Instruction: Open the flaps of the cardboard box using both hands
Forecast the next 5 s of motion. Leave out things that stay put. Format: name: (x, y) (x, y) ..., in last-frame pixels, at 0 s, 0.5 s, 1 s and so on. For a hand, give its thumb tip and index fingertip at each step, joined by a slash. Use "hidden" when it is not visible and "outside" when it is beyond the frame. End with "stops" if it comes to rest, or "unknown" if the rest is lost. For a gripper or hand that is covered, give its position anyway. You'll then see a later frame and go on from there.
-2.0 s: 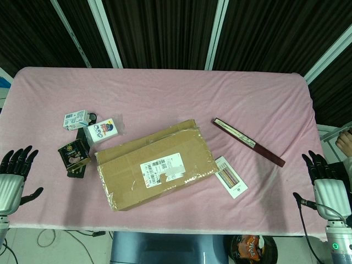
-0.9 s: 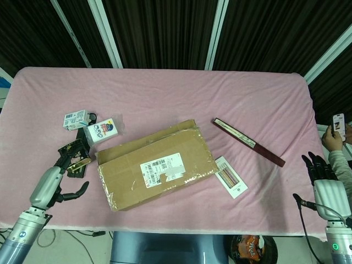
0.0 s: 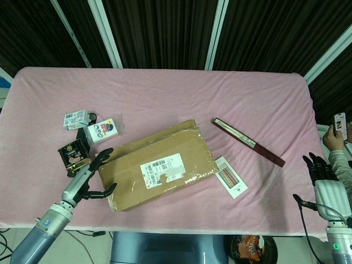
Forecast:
cardboard box: (158, 167) (161, 169) (163, 171) (165, 172) stops
left robot hand: (116, 184)/(113, 149) (120, 185)/(120, 152) (122, 191)/(126, 154) (126, 206)/(135, 163) (130, 225)/(142, 175) (134, 240)/(151, 185) (140, 248)/(159, 190) (131, 230)/(142, 174) (78, 198)/(76, 153) (50, 179)/(37, 141) (47, 177)/(32, 138)
right robot hand: (293, 195)/(303, 156) (293, 195)/(303, 157) (293, 195)/(303, 157) (293, 195)/(303, 157) (293, 195)/(303, 157) (293, 195)/(303, 157) (293, 195)/(303, 157) (293, 195)/(304, 157) (288, 195)/(300, 156) (262, 189)/(278, 148) (219, 186)/(230, 142)
human hand: (338, 131)/(332, 125) (343, 137)/(333, 124) stops

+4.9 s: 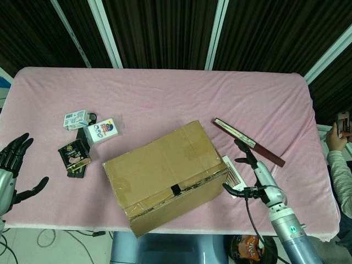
left robot hand: (47, 177)/(32, 139) (45, 177)/(29, 138) (46, 177)/(30, 138) (47, 177)/(30, 138) (46, 177)/(29, 137) (45, 176)/(26, 136) (45, 175)/(25, 135) (44, 173)/(23, 133) (43, 172)/(22, 132) (45, 173)/(26, 133) (46, 173)/(28, 133)
right robot hand: (223, 184)/(235, 140) (202, 191)/(213, 149) (192, 197)/(202, 156) (184, 199)/(195, 157) (172, 197)/(184, 155) (163, 188)/(179, 144) (158, 177)/(176, 132) (154, 166)/(175, 122) (146, 157)/(168, 111) (130, 155)/(152, 108) (119, 149)/(141, 104)

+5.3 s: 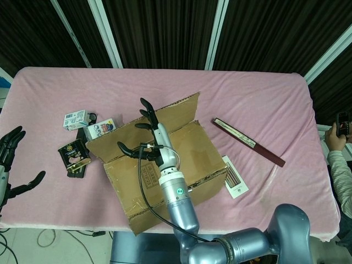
left robot hand: (45, 172)/(25, 131) (45, 171)/(25, 131) (47, 174)/(30, 134) (50, 176)/(34, 137) (52, 179)/(40, 140) (59, 181)/(51, 143) (87, 177)/(95, 149) (125, 174)/(147, 156) (150, 175)/(173, 161) (158, 176)/(177, 165) (157, 176)/(175, 166)
right robot hand: (118, 142)/(141, 98) (114, 133)/(139, 91) (139, 143)/(159, 98) (199, 154)/(216, 112) (246, 174)/(259, 132) (290, 185)/(303, 146) (297, 185)/(310, 148) stops

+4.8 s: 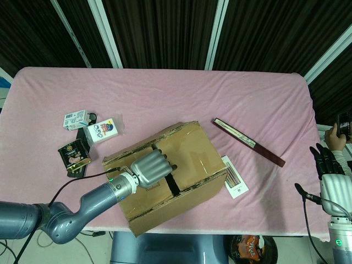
left robot hand: (158, 177)/(177, 167) (156, 173)/(173, 164) (149, 174)/(167, 164) (143, 179)/(161, 171) (135, 186)/(153, 178) (123, 191)/(144, 180) (113, 194)/(134, 181) (98, 200)/(120, 186) (75, 213)/(101, 197) (59, 212)/(87, 191) (62, 200)/(84, 166)

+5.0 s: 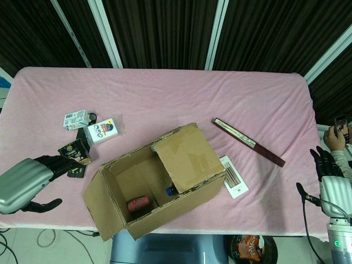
left robot hand: (62, 200)/(84, 166) (53, 190)/(57, 148) (45, 195)/(39, 156) (44, 192)/(37, 153) (43, 191)/(35, 152) (41, 191)/(34, 151) (42, 191)/(35, 152) stops
right robot hand: (297, 183)/(310, 150) (294, 184)/(305, 150) (264, 172)/(263, 134) (206, 170)/(188, 149) (163, 180)/(149, 171) (157, 184)/(147, 181) (161, 186)/(153, 183) (151, 192)/(144, 189) (157, 187)/(150, 182) (159, 184)/(151, 178) (161, 178)/(152, 171)

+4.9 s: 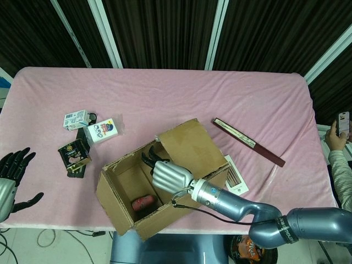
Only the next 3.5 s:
right robot hand: (161, 180)/(152, 173) (165, 170)/(155, 160) (173, 156)/(163, 145) (186, 138)/(177, 124) (203, 128)/(194, 113) (227, 132)/(217, 112) (264, 161)/(259, 130) (296, 195)/(296, 155)

